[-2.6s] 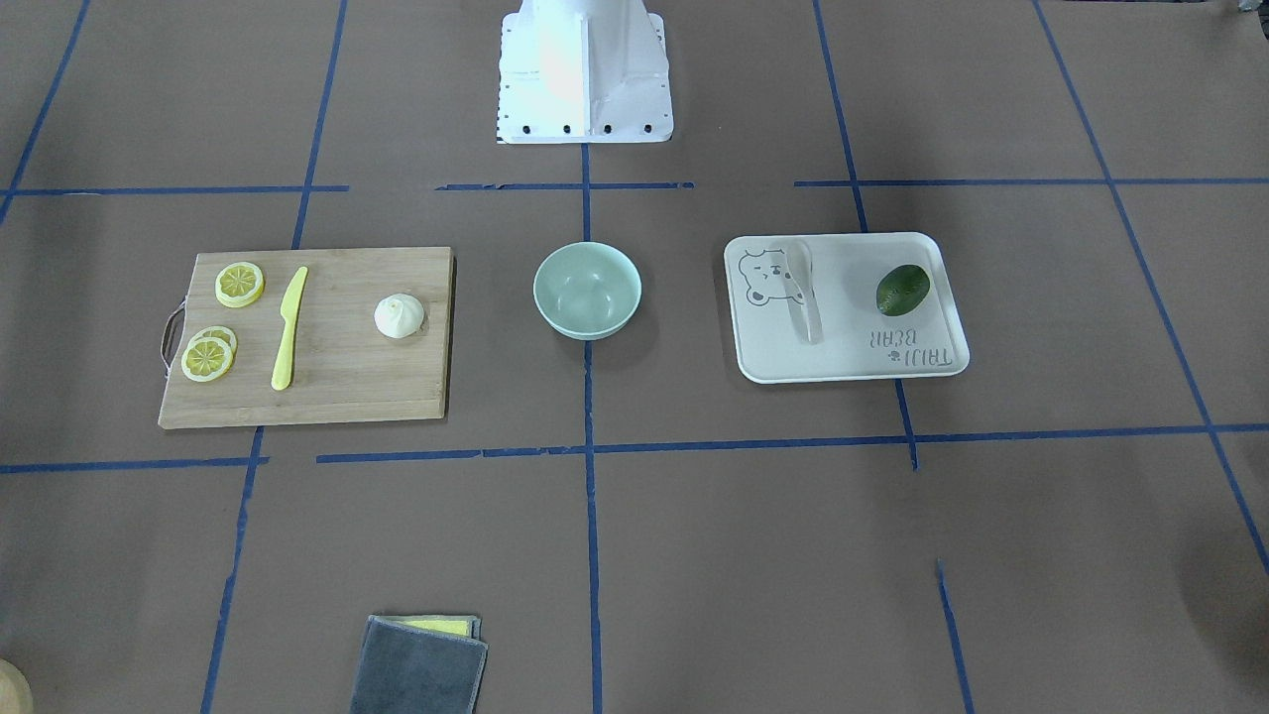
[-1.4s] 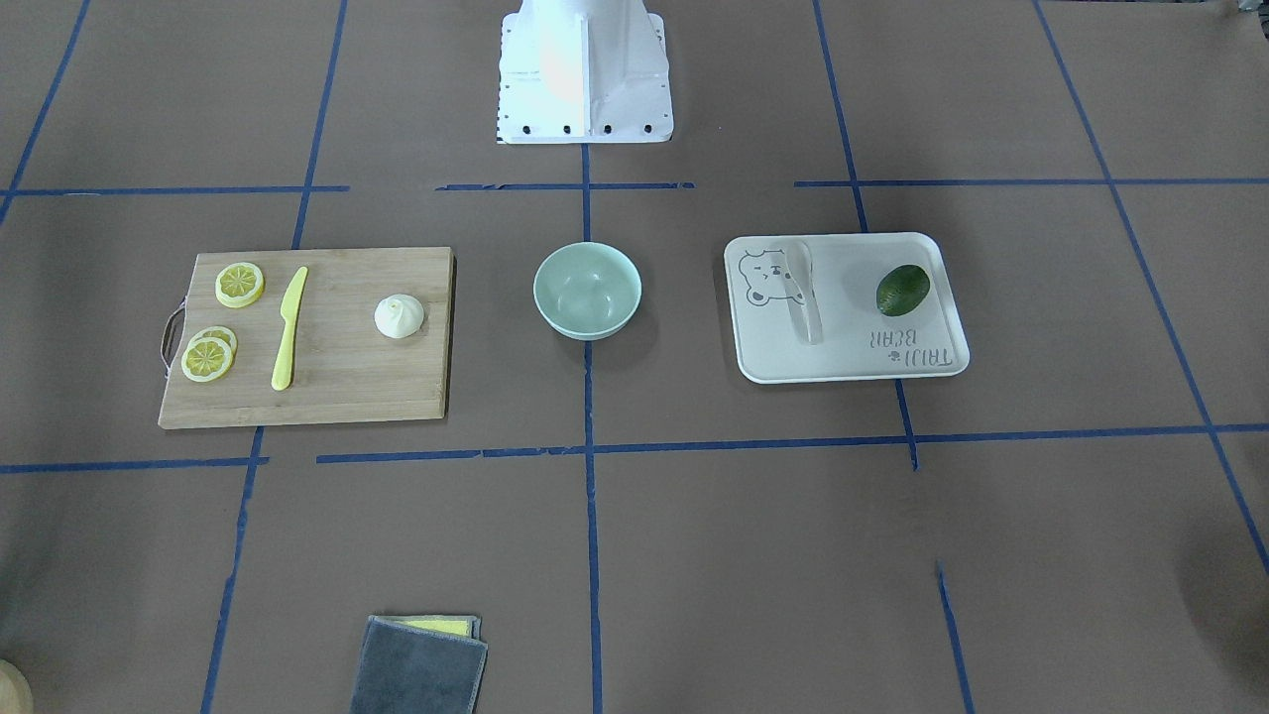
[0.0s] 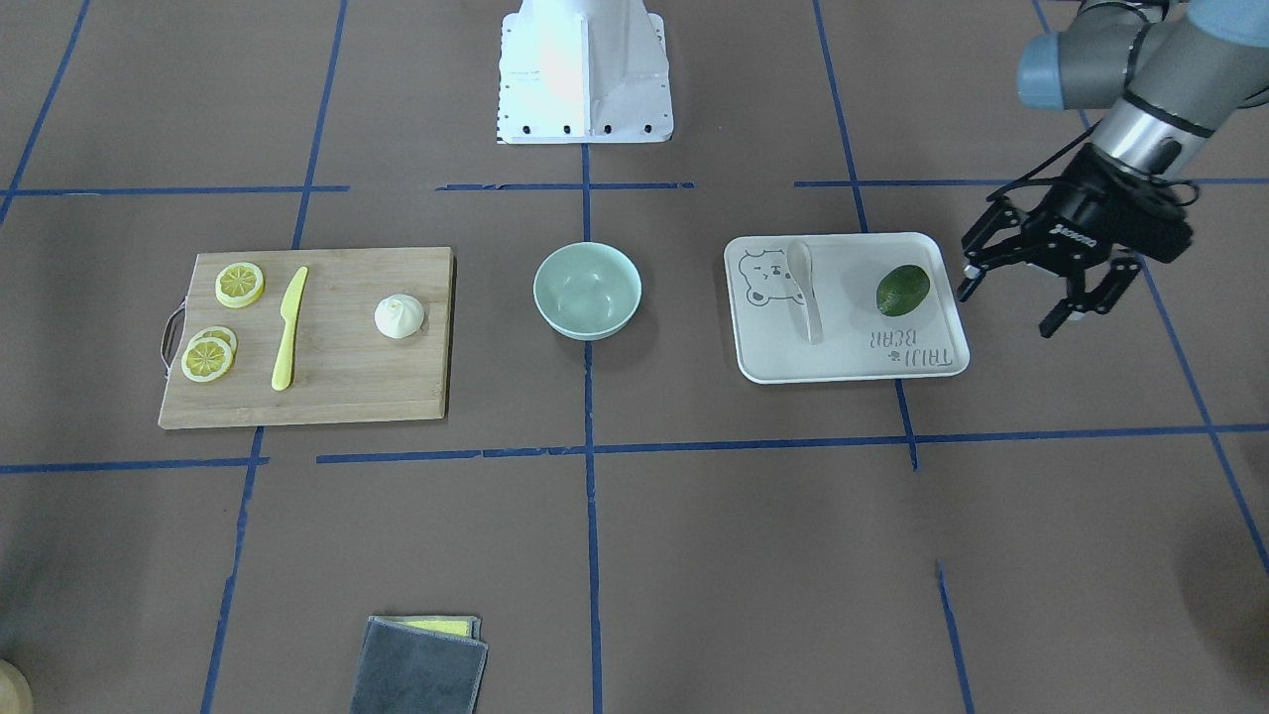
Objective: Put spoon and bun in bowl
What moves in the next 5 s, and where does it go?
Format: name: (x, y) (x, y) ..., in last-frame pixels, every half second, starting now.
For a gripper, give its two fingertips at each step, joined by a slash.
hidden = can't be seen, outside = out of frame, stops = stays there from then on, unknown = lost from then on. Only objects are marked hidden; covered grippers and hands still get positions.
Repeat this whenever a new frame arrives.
white spoon: (803, 290) (803, 290) (803, 290) (803, 290) (803, 290) (803, 290) (803, 290) (789, 287) (748, 287) (690, 296) (631, 305)
robot's left gripper: (989, 337)/(913, 308) (881, 328)/(811, 319) (820, 325)/(767, 325) (822, 326)/(776, 326) (827, 326)/(781, 327) (821, 324)/(778, 324) (804, 325)/(792, 325) (792, 314)/(780, 314) (739, 315)/(728, 317) (657, 320)/(646, 325) (621, 308)/(608, 313)

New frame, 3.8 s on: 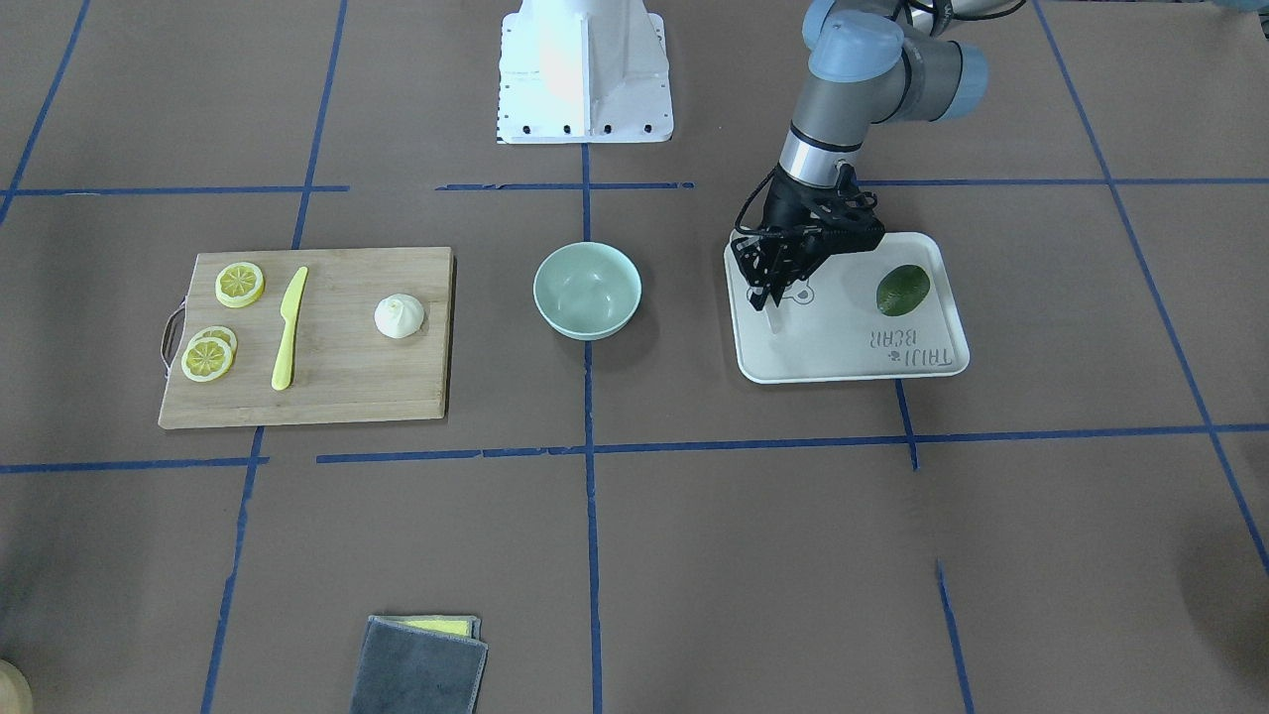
white spoon: (767, 284) (709, 293) (650, 302) (607, 309) stops
robot's left gripper: (763, 311)/(750, 312) (679, 321)/(668, 325) (629, 309)/(617, 314) (632, 299)/(592, 313) (720, 293)/(644, 294) (969, 363)/(874, 338) outside/(1259, 324) outside outside stops
robot's right gripper: outside outside outside outside outside outside (65, 293)/outside (230, 299)/(139, 324) (367, 301)/(288, 315) (429, 309)/(364, 318) (418, 320)/(383, 324)

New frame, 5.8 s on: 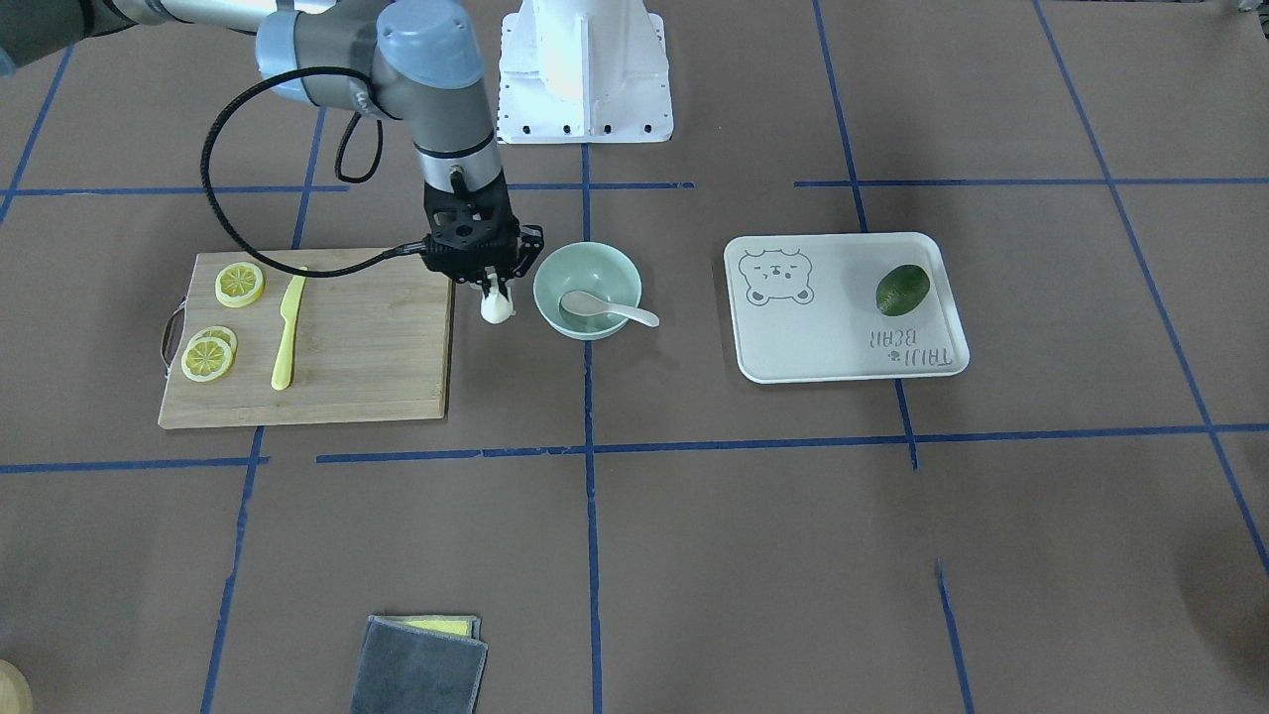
white bun: (496, 301) (531, 296) (566, 291) (570, 294) (565, 299) stops
robot's right gripper: (500, 304)/(488, 305) (583, 294)/(575, 294) (610, 289)/(563, 292) (623, 280)/(553, 286) (610, 288)/(536, 296) (438, 358)/(347, 377) (82, 412)/outside outside outside outside outside

